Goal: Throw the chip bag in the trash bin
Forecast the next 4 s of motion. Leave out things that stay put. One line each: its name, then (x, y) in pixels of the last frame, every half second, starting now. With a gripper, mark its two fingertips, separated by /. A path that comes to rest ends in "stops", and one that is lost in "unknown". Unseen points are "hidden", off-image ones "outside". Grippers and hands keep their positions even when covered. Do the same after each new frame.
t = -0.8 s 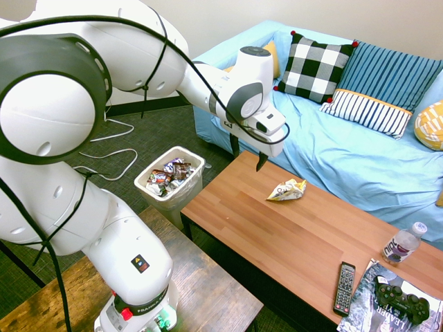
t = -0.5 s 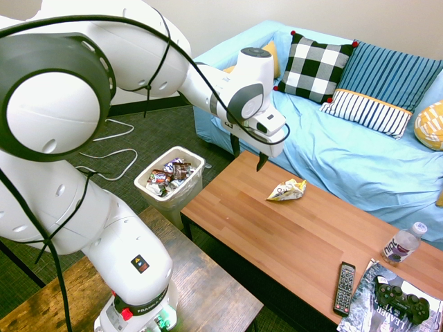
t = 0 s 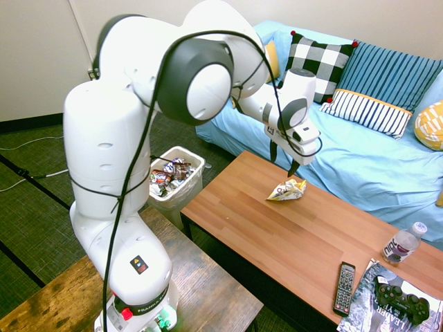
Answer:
yellow and white chip bag: (288, 191) (288, 191) (288, 191) (287, 191) (287, 191) (286, 187) (266, 178) (230, 168) (194, 158)
gripper: (289, 174)/(275, 160) (289, 185)/(278, 170) (291, 194)/(280, 180) (289, 198)/(278, 184) (288, 200)/(282, 191) (287, 196)/(285, 192) (268, 168)/(268, 168) (220, 143)/(220, 143) (186, 151)/(186, 151)

